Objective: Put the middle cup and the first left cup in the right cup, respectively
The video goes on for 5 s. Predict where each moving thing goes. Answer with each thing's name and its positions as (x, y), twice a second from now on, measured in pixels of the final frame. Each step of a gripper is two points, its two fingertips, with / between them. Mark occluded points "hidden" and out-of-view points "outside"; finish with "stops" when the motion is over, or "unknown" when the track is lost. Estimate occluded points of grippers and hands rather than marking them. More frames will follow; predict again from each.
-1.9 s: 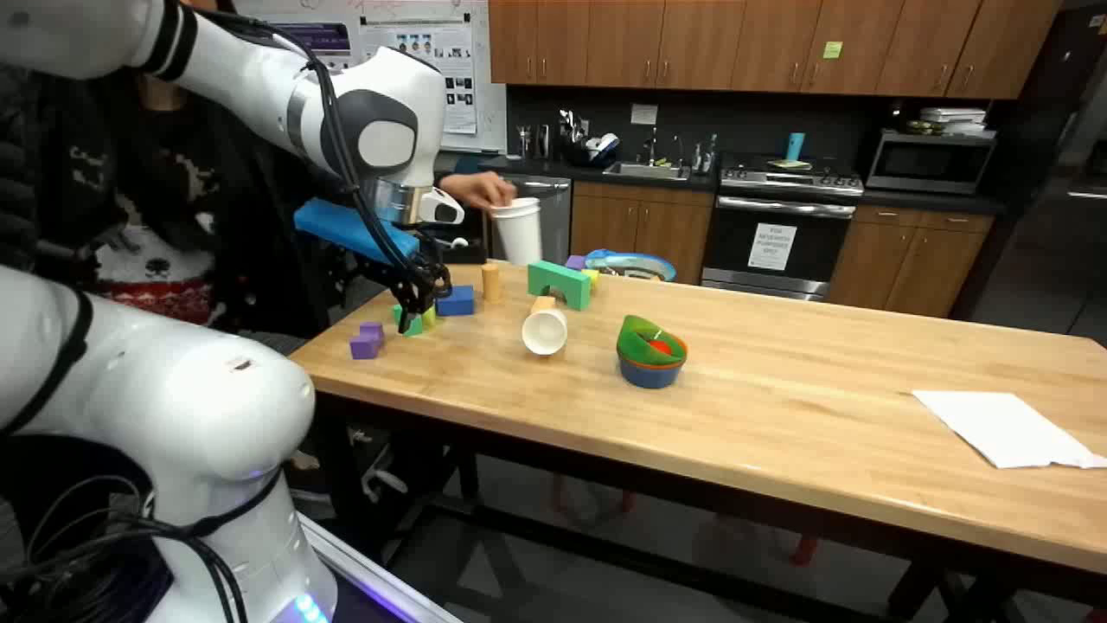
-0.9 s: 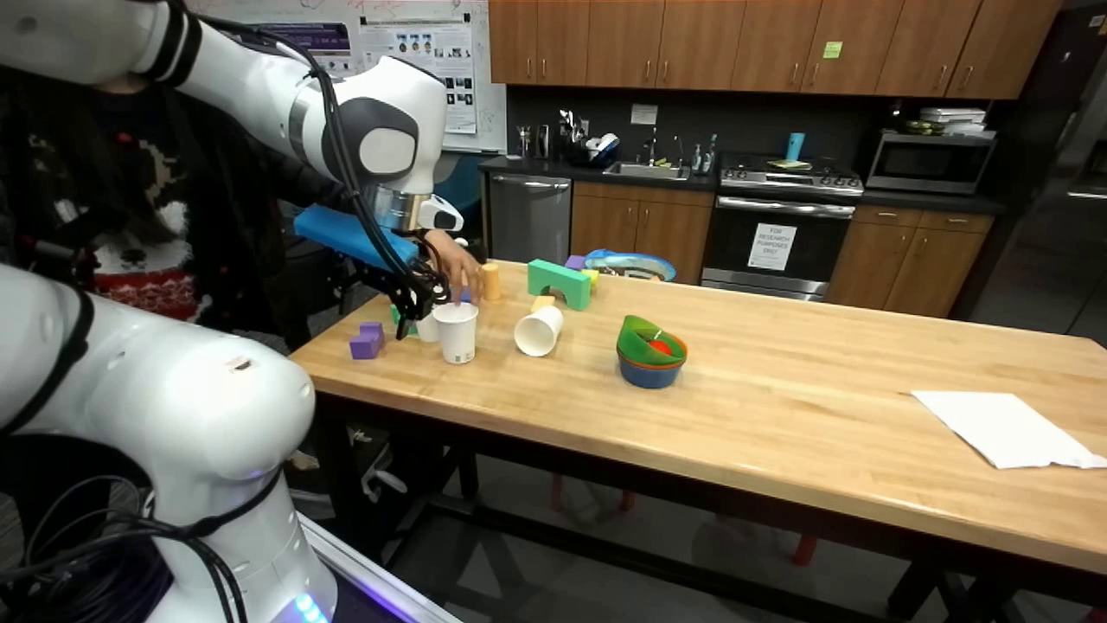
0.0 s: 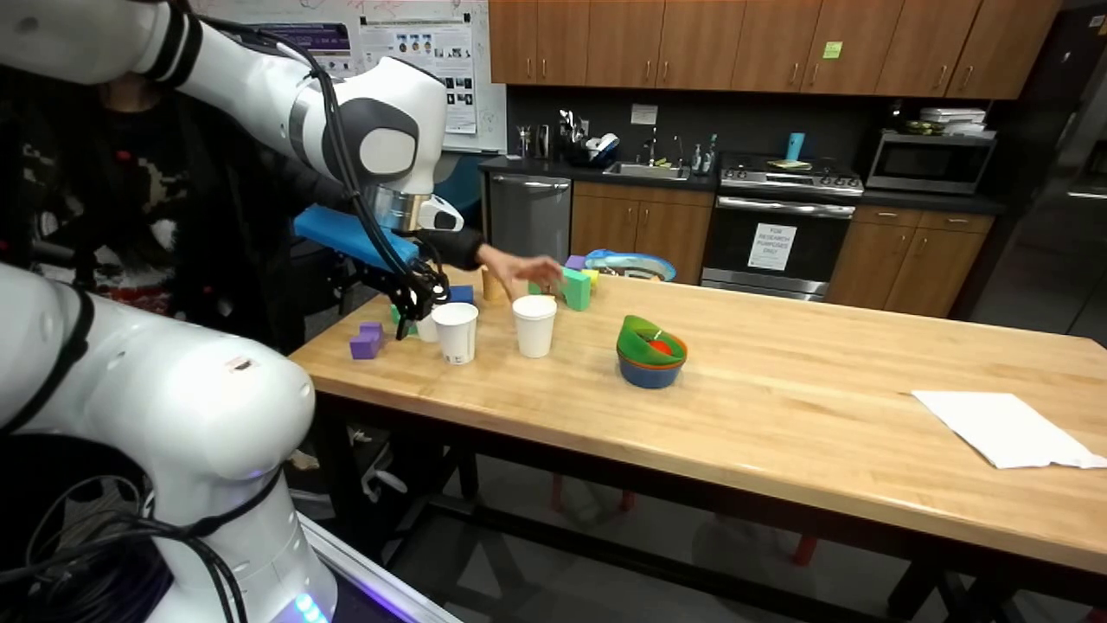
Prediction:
gripper: (400, 339)/(348, 317) (400, 339)/(348, 317) (400, 339)/(348, 317) (400, 339)/(348, 317) (400, 339)/(348, 317) (400, 339)/(348, 317) (400, 339)/(348, 317) (400, 338)/(348, 316) (435, 315)/(384, 300) (488, 285)/(442, 282) (501, 290)/(459, 292)

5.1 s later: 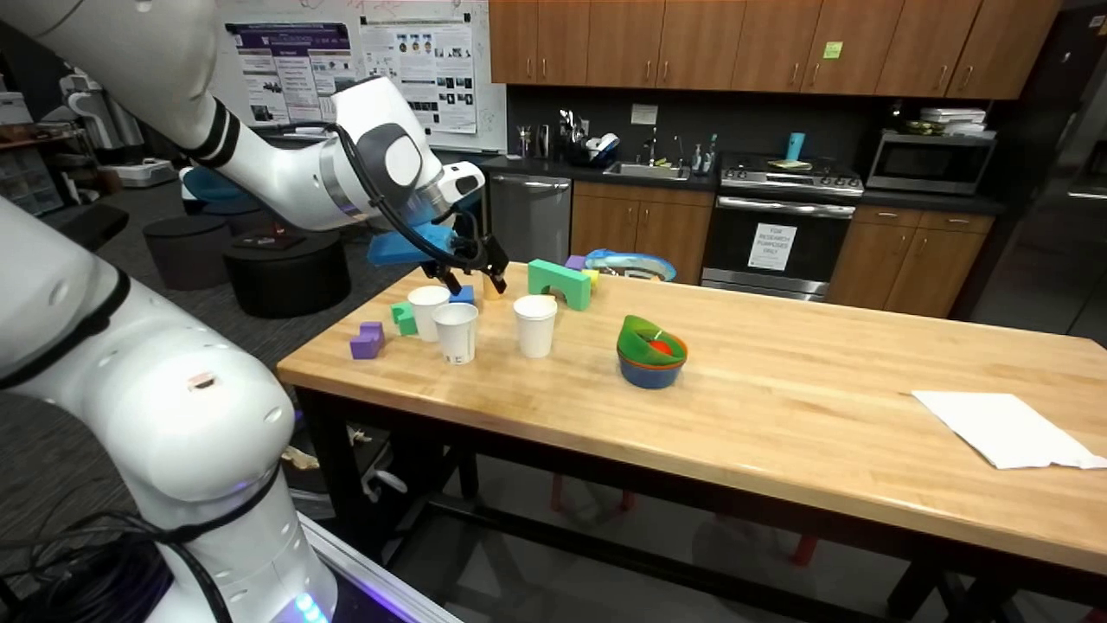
white paper cup with print: (455, 332) (455, 332) (455, 332) (456, 333) (467, 341) (476, 338) (452, 314) (444, 266) (466, 260) (488, 254) (506, 252)
gripper: (502, 291)/(461, 294) (500, 300)/(460, 304) (501, 309)/(461, 312) (507, 333)/(469, 333) (502, 348)/(486, 347) (496, 338)/(495, 338) (471, 311)/(470, 311) (464, 257)/(464, 258) (483, 231)/(482, 231) (515, 238)/(515, 238) (528, 253)/(527, 253)

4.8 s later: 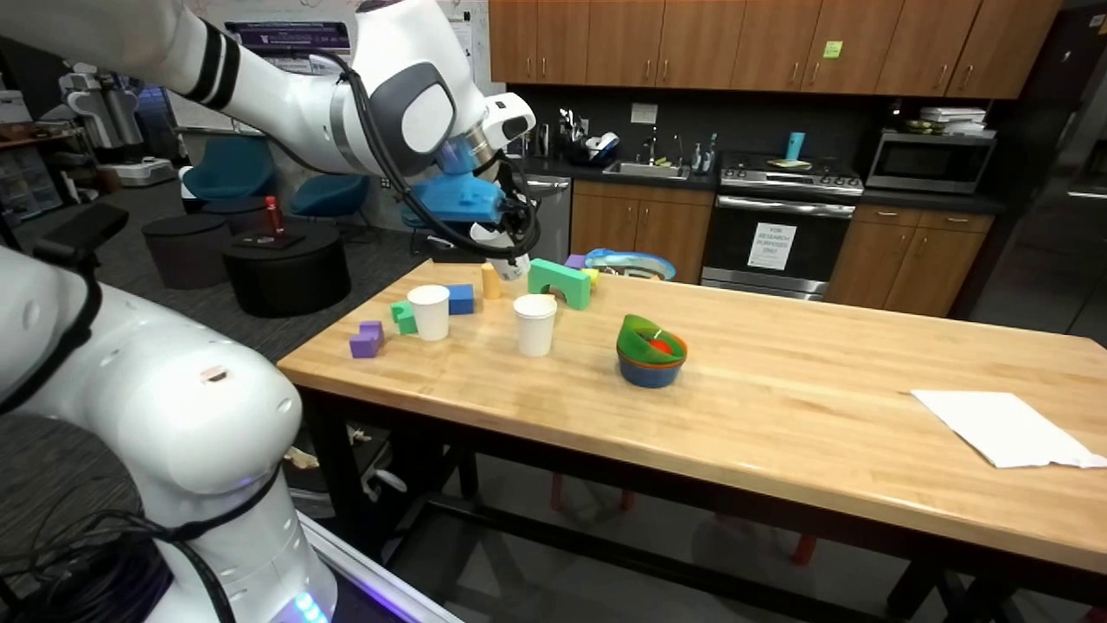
white paper cup with print: (502, 251) (512, 254) (523, 260) (530, 270) (532, 279) (534, 288) (536, 298) (538, 309) (541, 321) stops
gripper: (523, 250)/(522, 250) (534, 254)/(533, 253) (541, 259)/(540, 259) (548, 270)/(547, 269) (553, 286)/(552, 285) (553, 294)/(553, 293) (552, 303)/(551, 303) (551, 310)/(549, 309) (560, 312)/(537, 305) (568, 305)/(525, 292) (539, 297)/(493, 295)

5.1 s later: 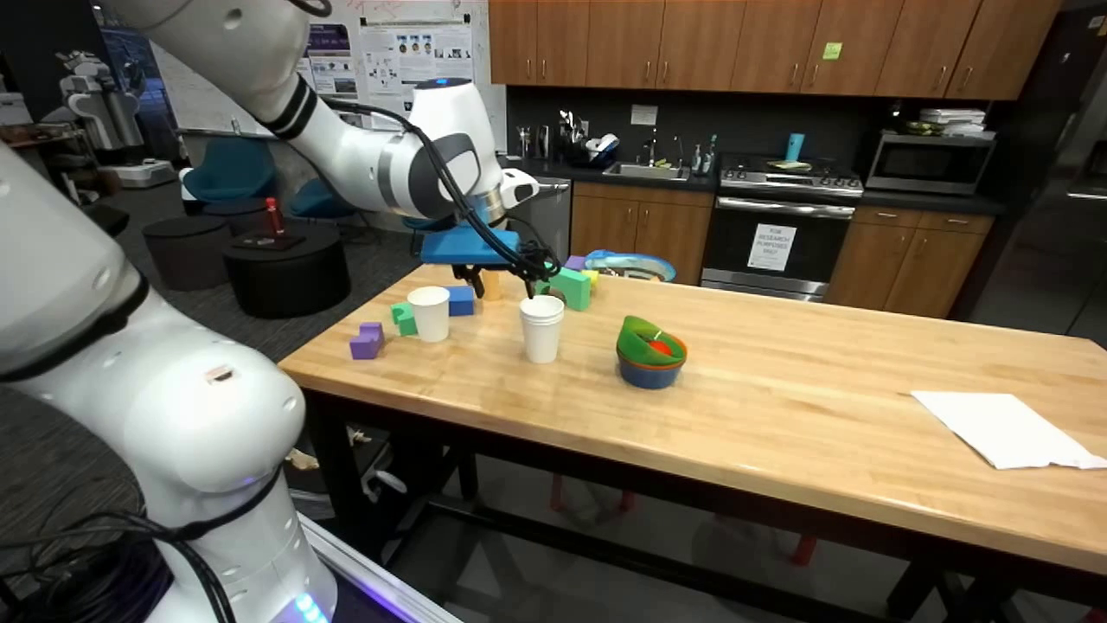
gripper: (531, 297)/(485, 297) (496, 272)/(450, 285) (484, 279)/(437, 291) (445, 300)/(395, 303) (432, 281)/(383, 283) (446, 276)/(399, 278) (461, 281)/(416, 281) (473, 289)/(429, 286) (480, 296)/(436, 291) (479, 308)/(442, 304) (467, 314)/(456, 313)

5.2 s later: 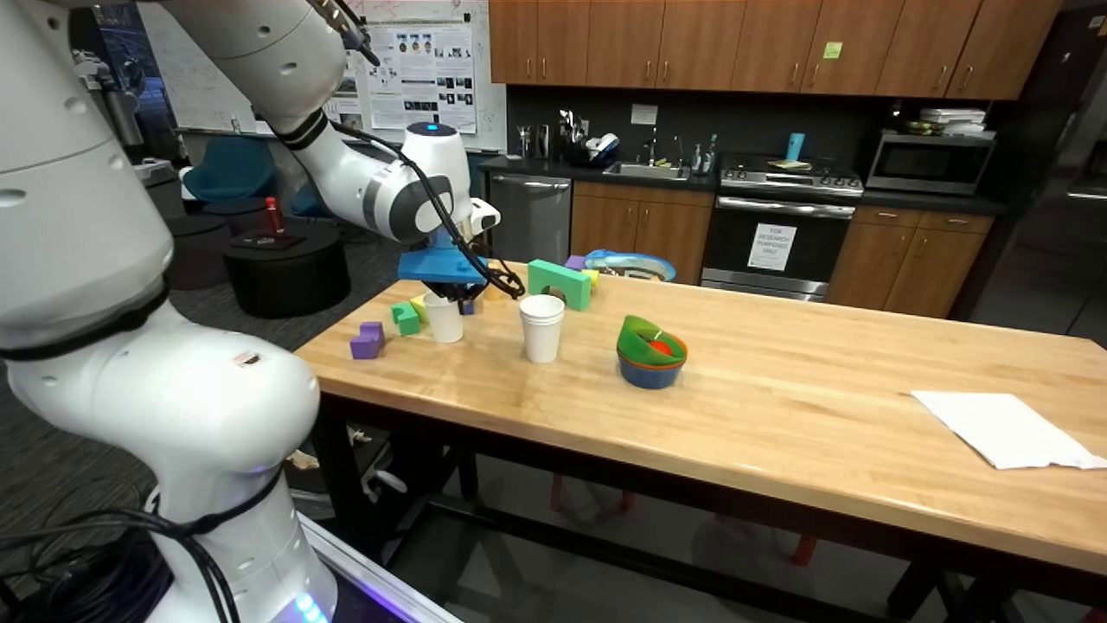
white paper cup: (445, 315) (443, 302) (468, 263) (495, 226) (521, 241) (534, 258) (534, 277) (528, 288) (530, 296) (532, 305) (534, 318)
gripper: (463, 313)/(461, 313) (461, 296)/(459, 296) (477, 247)/(475, 247) (516, 221)/(514, 221) (548, 232)/(546, 232) (555, 258)/(553, 258) (553, 276)/(552, 275) (548, 289)/(547, 288) (549, 297)/(547, 297) (551, 305)/(548, 304) (562, 305)/(538, 297)

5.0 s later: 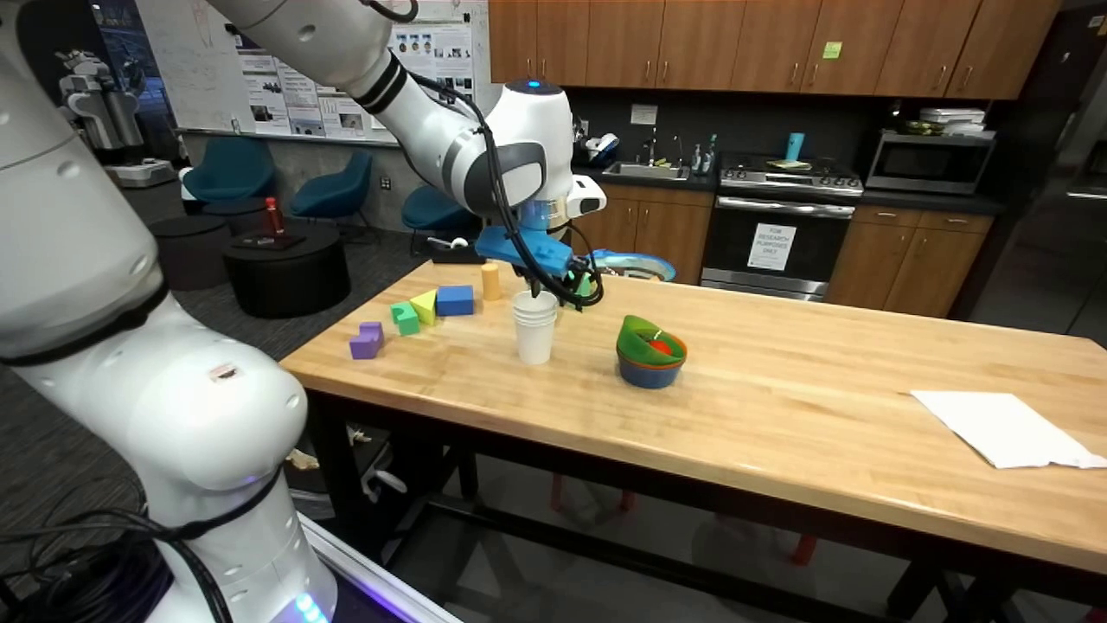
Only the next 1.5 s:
gripper: (562, 305)/(538, 297) (542, 285)/(496, 276) (484, 278)/(435, 278) (464, 272)/(414, 275)

